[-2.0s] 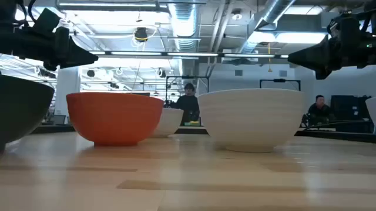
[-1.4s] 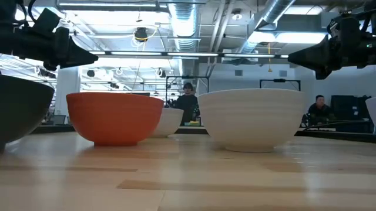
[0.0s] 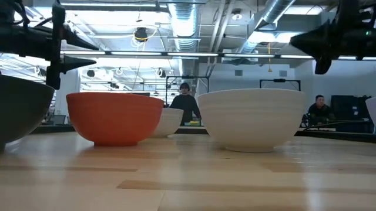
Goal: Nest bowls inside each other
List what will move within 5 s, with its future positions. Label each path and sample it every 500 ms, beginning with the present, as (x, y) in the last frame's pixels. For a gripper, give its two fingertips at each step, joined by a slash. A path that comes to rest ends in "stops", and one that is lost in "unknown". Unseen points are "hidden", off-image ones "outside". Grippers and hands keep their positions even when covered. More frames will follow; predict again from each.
robot's left gripper: (96, 61)/(98, 50) (96, 22)/(95, 11) (61, 57)/(58, 54) (54, 55)/(43, 48) outside outside outside (2, 100)/outside outside outside outside
robot's right gripper: (289, 38)/(289, 42) (287, 52)/(287, 57) (274, 35)/(274, 41) (245, 18)/(247, 23) (234, 31)/(236, 35) (233, 28)/(235, 33) (233, 28)/(235, 32) (233, 28)/(235, 32) (233, 28)/(234, 32) (234, 36)/(236, 41) (234, 38)/(237, 42)

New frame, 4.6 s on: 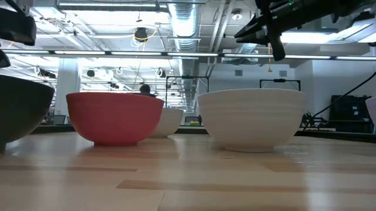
red bowl: (115, 118) (118, 118) (120, 118) (120, 118) (120, 118) (119, 118) (122, 118) stops
dark green bowl: (7, 110) (8, 108) (8, 106) (22, 81) (46, 59) (96, 71) (132, 85) (124, 99) (125, 106) stops
robot's left gripper: outside (6, 103)/(6, 103) outside outside (59, 60)/(59, 60) (97, 80)/(97, 80) (129, 81)/(129, 81) (120, 91)/(120, 91) (123, 93)/(125, 92) (135, 81)/(136, 79) (133, 101)/(129, 101)
robot's right gripper: (234, 37)/(236, 42) (234, 38)/(237, 42) (234, 37)/(237, 41) (235, 40)/(237, 44) (239, 55)/(241, 59) (239, 55)/(241, 59) (239, 55)/(241, 59) (239, 55)/(241, 59) (238, 54)/(242, 60) (237, 54)/(243, 63) (235, 48)/(241, 60)

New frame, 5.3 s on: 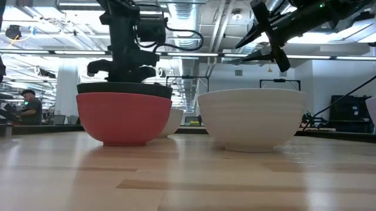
red bowl: (124, 118) (124, 118) (124, 118) (124, 118) (124, 118) (124, 118) (124, 118) (123, 118) (116, 117) stops
dark green bowl: (125, 106) (125, 106) (125, 106) (125, 106) (125, 106) (125, 106) (125, 105) (124, 103) (117, 101) (114, 103) (115, 105)
white ribbed bowl: (157, 122) (157, 122) (151, 119) (157, 115) (151, 85) (145, 61) (133, 59) (123, 65) (115, 79) (113, 90) (116, 94)
robot's left gripper: (133, 105)/(127, 105) (138, 104)/(132, 105) (133, 119)/(127, 120) (143, 117)/(141, 117) (142, 100)/(142, 100) (138, 41)/(138, 41) (127, 43)/(127, 43) (118, 57)/(118, 57) (118, 60)/(118, 60) (118, 77)/(118, 76) (118, 57)/(116, 53)
robot's right gripper: (235, 48)/(242, 61) (235, 49)/(243, 61) (236, 50)/(243, 63) (236, 51)/(244, 64) (237, 54)/(245, 66) (237, 55)/(245, 67) (237, 55)/(244, 68) (239, 59)/(246, 71) (238, 58)/(245, 70) (238, 58)/(246, 71) (237, 56)/(243, 68)

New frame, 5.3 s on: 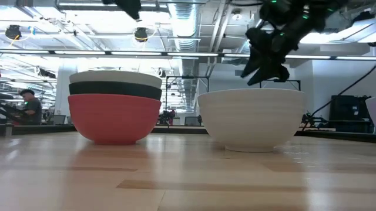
robot's left gripper: (137, 21)/(139, 13) (113, 19)/(113, 16) (102, 14)/(102, 12) (103, 24)/(103, 21) (104, 28)/(105, 25) (104, 28)/(105, 25) (104, 28)/(105, 25) (104, 28)/(105, 25) (104, 27)/(104, 25) (100, 30)/(100, 29) (86, 33)/(86, 31)
robot's right gripper: (242, 79)/(248, 86) (225, 89)/(229, 91) (208, 91)/(218, 95) (219, 107)/(229, 108) (215, 105)/(225, 107) (217, 116)/(228, 117) (222, 116)/(224, 116) (225, 115)/(227, 115) (230, 117)/(232, 117) (231, 117)/(231, 117) (214, 91)/(214, 91)

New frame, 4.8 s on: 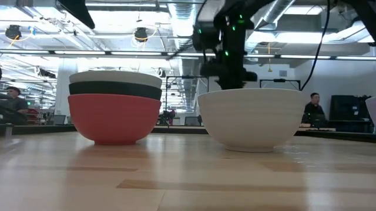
red bowl: (115, 118) (115, 118) (113, 118) (112, 118) (110, 118) (110, 118) (136, 119) (158, 120) (162, 120) stops
dark green bowl: (115, 105) (115, 105) (114, 105) (112, 104) (111, 103) (110, 103) (137, 103) (159, 106) (163, 106) stops
white ribbed bowl: (116, 94) (116, 94) (115, 94) (113, 92) (111, 90) (111, 89) (137, 91) (159, 94) (163, 95) stops
dark green bowl: hidden (220, 80) (170, 75) (175, 68) (179, 62) (194, 46) (199, 42) (199, 40) (188, 40) (175, 41) (173, 60)
robot's left gripper: (94, 29)/(93, 28) (68, 56)/(67, 55) (60, 64)/(58, 63) (60, 65)/(58, 64) (69, 79)/(68, 78) (64, 90)/(62, 90) (86, 107)/(84, 106) (113, 103)/(112, 102) (120, 74)/(120, 73) (105, 38)/(105, 36) (103, 30)/(103, 27)
robot's right gripper: (228, 107)/(228, 107) (202, 66)/(202, 66) (154, 53)/(155, 54) (144, 29)/(145, 30) (164, 42)/(164, 43) (180, 27)/(180, 27) (186, 27)/(187, 27) (188, 25)/(189, 25) (176, 22)/(177, 23) (161, 12)/(162, 13) (148, 34)/(149, 36)

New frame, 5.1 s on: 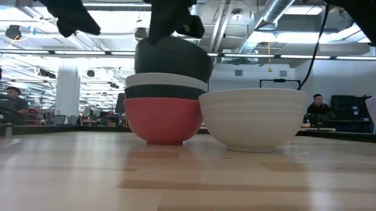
red bowl: (164, 120) (168, 120) (179, 121) (171, 120) stops
dark green bowl: (165, 107) (169, 107) (179, 109) (172, 107) stops
white ribbed bowl: (166, 96) (170, 96) (180, 100) (174, 97) stops
dark green bowl: (173, 63) (172, 69) (180, 83) (175, 80) stops
robot's right gripper: (152, 39)/(154, 41) (152, 48)/(155, 50) (163, 75)/(167, 77) (147, 47)/(152, 52) (184, 66)/(188, 67) (182, 37)/(187, 42) (193, 46)/(201, 52) (238, 35)/(244, 42) (277, 69)/(283, 72) (280, 92)/(284, 94) (272, 96)/(276, 99)

